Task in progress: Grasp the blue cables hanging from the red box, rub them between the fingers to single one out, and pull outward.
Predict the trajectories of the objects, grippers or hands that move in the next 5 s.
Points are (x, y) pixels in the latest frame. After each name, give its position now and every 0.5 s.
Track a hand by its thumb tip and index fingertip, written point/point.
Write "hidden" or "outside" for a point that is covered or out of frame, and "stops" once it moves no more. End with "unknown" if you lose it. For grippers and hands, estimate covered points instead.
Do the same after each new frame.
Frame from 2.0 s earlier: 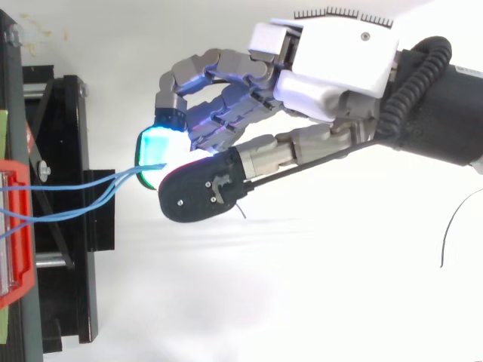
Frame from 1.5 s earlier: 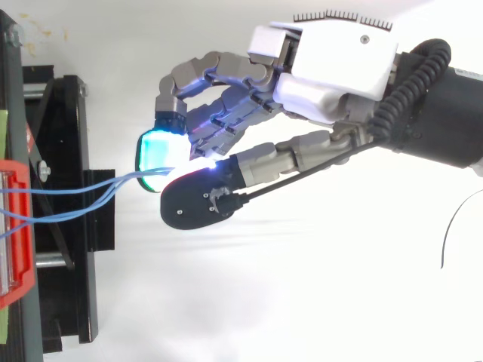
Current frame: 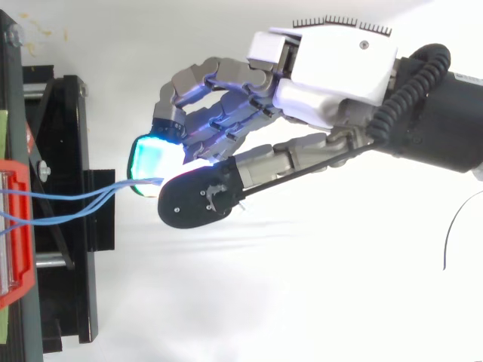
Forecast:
five-fingered robot hand: (162, 207)/(149, 189) (158, 200)/(144, 188) (153, 191)/(141, 188) (154, 191)/(143, 188) (157, 202)/(143, 190) (158, 206)/(143, 191) (162, 214)/(143, 192) (165, 219)/(142, 193) (155, 201)/(140, 189) (156, 202)/(139, 190) (158, 204)/(139, 191)

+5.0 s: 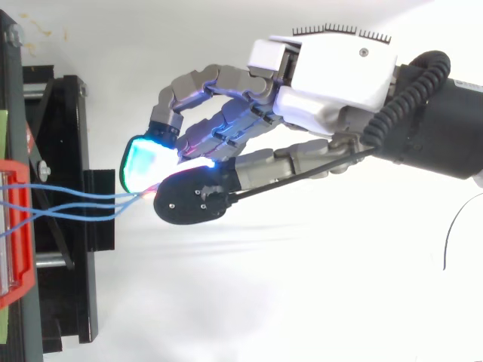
blue cables: (91, 204) (89, 192) (90, 194) (91, 195) (91, 198) stops
five-fingered robot hand: (158, 204)/(139, 191) (150, 186)/(140, 189) (159, 207)/(143, 192) (165, 223)/(145, 195) (164, 221)/(144, 198) (166, 225)/(144, 200) (162, 218)/(145, 200) (159, 215)/(145, 201) (162, 220)/(146, 202) (167, 228)/(146, 202) (165, 227)/(146, 202)

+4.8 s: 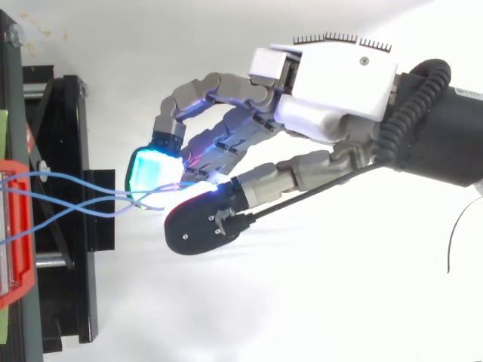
five-fingered robot hand: (168, 232)/(146, 202) (160, 220)/(145, 202) (159, 219)/(145, 202) (163, 225)/(145, 202) (164, 225)/(143, 202) (159, 217)/(143, 202) (155, 208)/(143, 201) (159, 216)/(143, 201) (157, 215)/(143, 201) (162, 214)/(149, 199) (172, 230)/(152, 201)

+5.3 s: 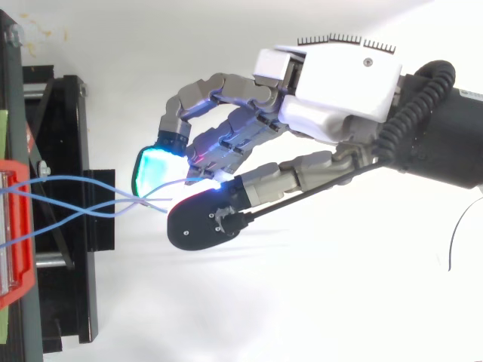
blue cables: (97, 201) (98, 203) (97, 203) (94, 202) (94, 198) (96, 183) (99, 176) (103, 195) (106, 214) (110, 229) (113, 230)
five-fingered robot hand: (171, 229)/(152, 201) (175, 234)/(155, 205) (173, 233)/(155, 205) (161, 213)/(155, 204) (161, 206)/(156, 197) (169, 187)/(164, 167) (176, 175)/(171, 149) (183, 196)/(175, 176) (191, 217)/(180, 203) (199, 234)/(186, 224) (209, 234)/(201, 222)

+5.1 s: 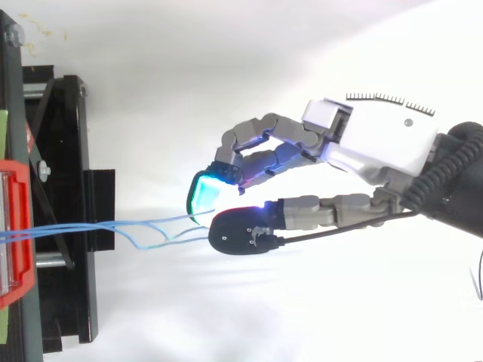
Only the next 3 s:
blue cables: (113, 230) (119, 232) (118, 245) stops
five-fingered robot hand: (211, 235)/(204, 222) (231, 235)/(223, 222) (223, 244)/(213, 227) stops

